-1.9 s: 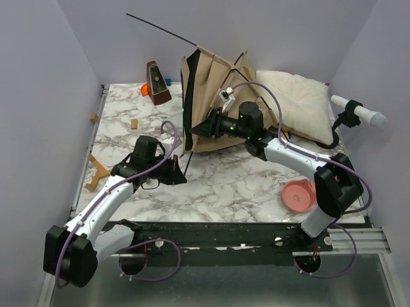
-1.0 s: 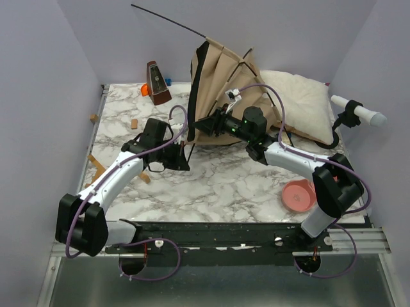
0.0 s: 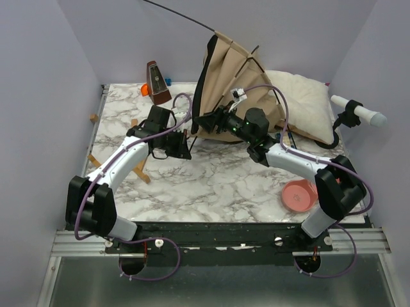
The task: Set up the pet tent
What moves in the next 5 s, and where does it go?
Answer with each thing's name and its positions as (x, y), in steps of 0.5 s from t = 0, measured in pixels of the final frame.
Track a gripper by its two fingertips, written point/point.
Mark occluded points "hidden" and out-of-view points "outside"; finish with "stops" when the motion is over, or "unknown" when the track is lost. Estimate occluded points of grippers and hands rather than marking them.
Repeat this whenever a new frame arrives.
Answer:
tan fabric pet tent with black poles: (236, 91) (245, 84) (250, 79) (251, 78) (252, 78) (254, 76) stops
robot's left gripper: (191, 155)/(191, 155) (197, 144)/(197, 144) (200, 130)/(200, 130) (202, 128)/(202, 128) (203, 128)/(203, 128) (198, 121)/(207, 128) (173, 119)/(192, 126) (186, 114)/(200, 121) (196, 114)/(206, 120) (206, 115)/(206, 115) (210, 130)/(210, 130)
robot's right gripper: (194, 121)/(202, 118) (198, 109)/(214, 107) (204, 119)/(222, 117) (202, 122)/(211, 122) (201, 119)/(206, 120) (206, 114)/(206, 114) (209, 111)/(209, 111) (210, 110)/(210, 110) stops

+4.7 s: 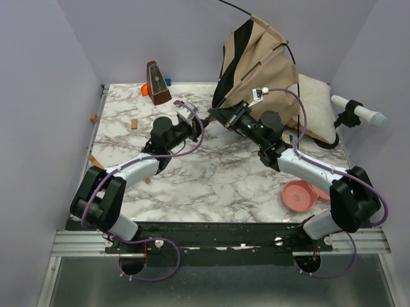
tan fabric pet tent with black poles: (256, 75) (256, 77) (256, 79) (255, 80) (254, 81) (254, 81) (254, 81) (254, 82) stops
robot's left gripper: (208, 121)/(208, 121) (208, 131)/(208, 131) (207, 132)/(207, 132) (206, 134)/(206, 134) (206, 135)/(206, 135) (206, 136)/(206, 136) (207, 136)/(207, 136) (209, 138)/(209, 138) (208, 140)/(209, 141) (206, 136)/(213, 141) (209, 136)/(216, 142)
robot's right gripper: (211, 110)/(211, 110) (214, 115)/(214, 115) (216, 114)/(216, 114) (214, 114)/(214, 114) (212, 114)/(212, 114) (212, 116)/(212, 116) (213, 118)/(213, 118) (214, 119)/(214, 119) (216, 126)/(216, 126) (216, 131)/(216, 131) (216, 132)/(216, 132)

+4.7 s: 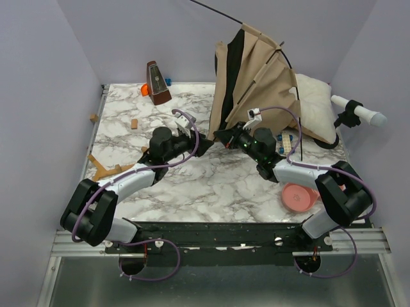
tan fabric pet tent with black poles: (252, 84) (252, 85) (252, 85) (252, 85) (254, 85) (254, 87) (250, 94) (242, 102) (231, 111) (225, 115) (225, 115)
robot's left gripper: (206, 136)/(214, 142) (208, 138)/(216, 143) (211, 141)/(214, 144) (214, 143)/(214, 143) (216, 143)/(216, 143) (221, 139)/(221, 139) (213, 126)/(215, 127) (183, 126)/(200, 133) (167, 114)/(187, 121) (166, 124)/(186, 132) (163, 123)/(184, 130)
robot's right gripper: (216, 132)/(216, 132) (216, 132)/(216, 132) (216, 133)/(216, 133) (216, 133)/(216, 133) (220, 134)/(220, 134) (225, 132)/(225, 132) (216, 145)/(216, 145) (221, 149)/(221, 149) (213, 168)/(217, 167) (212, 161)/(227, 158) (221, 105)/(243, 104)

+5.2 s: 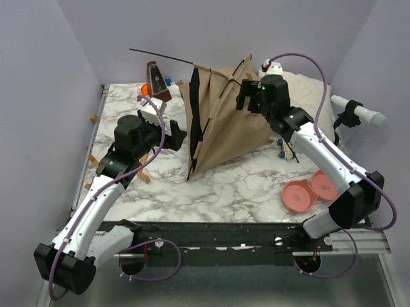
tan fabric pet tent with black poles: (225, 115) (225, 115) (216, 103) (210, 105) (208, 114) (196, 122) (197, 122) (197, 122) (203, 120) (229, 110) (235, 108)
robot's left gripper: (166, 124)/(186, 132) (172, 127)/(190, 135) (162, 120)/(183, 129) (173, 109)/(192, 120) (194, 129)/(194, 129) (183, 143)/(183, 143) (179, 136)/(199, 138) (137, 134)/(161, 136) (126, 137)/(150, 138) (134, 133)/(158, 138) (138, 135)/(159, 142)
robot's right gripper: (239, 98)/(261, 99) (252, 104)/(264, 102) (246, 90)/(247, 89) (243, 90)/(244, 90) (235, 87)/(246, 77) (234, 96)/(250, 89) (227, 121)/(243, 119) (189, 152)/(209, 144) (192, 143)/(200, 140) (245, 109)/(258, 109) (247, 112)/(262, 111)

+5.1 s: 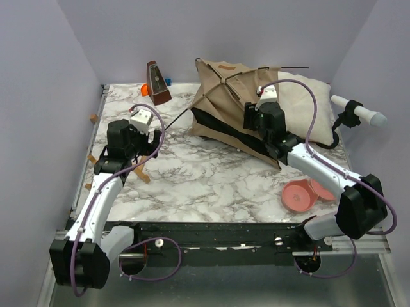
tan fabric pet tent with black poles: (236, 108) (236, 109) (238, 107) (240, 105) (241, 102) (242, 99) (241, 99) (238, 103) (233, 111) stops
robot's left gripper: (138, 135)/(159, 142) (142, 141)/(160, 150) (152, 147)/(152, 147) (164, 148)/(164, 148) (174, 149)/(174, 149) (175, 149)/(175, 149) (176, 150)/(176, 150) (182, 152)/(182, 152) (186, 151)/(186, 151) (188, 146)/(188, 146) (189, 146)/(189, 146)
robot's right gripper: (246, 114)/(260, 112) (242, 117)/(256, 115) (242, 117)/(256, 115) (245, 110)/(267, 108) (215, 110)/(233, 102) (204, 113)/(218, 106) (211, 105)/(211, 105) (199, 125)/(199, 125) (192, 154)/(192, 154) (190, 143)/(204, 133) (190, 117)/(199, 117)

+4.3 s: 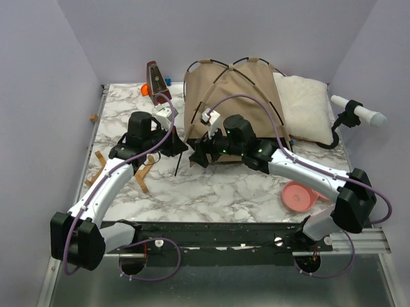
tan fabric pet tent with black poles: (234, 111) (235, 111) (236, 111) (239, 108) (241, 104) (241, 103) (242, 104) (240, 103) (241, 101) (243, 98) (244, 97)
robot's left gripper: (188, 147)/(188, 147) (189, 146)/(189, 146) (191, 147)/(191, 147) (184, 146)/(195, 153) (178, 156)/(187, 161) (177, 157)/(184, 160) (181, 156)/(181, 156) (184, 158)/(184, 158) (187, 156)/(187, 156) (191, 154)/(191, 154) (195, 155)/(195, 155)
robot's right gripper: (190, 157)/(201, 144) (193, 118)/(205, 117) (187, 115)/(192, 116) (198, 107)/(198, 107) (203, 101)/(203, 101) (204, 99)/(204, 99) (204, 100)/(204, 100) (205, 99)/(216, 100) (212, 119)/(222, 119) (191, 139)/(196, 140) (190, 142)/(193, 143)

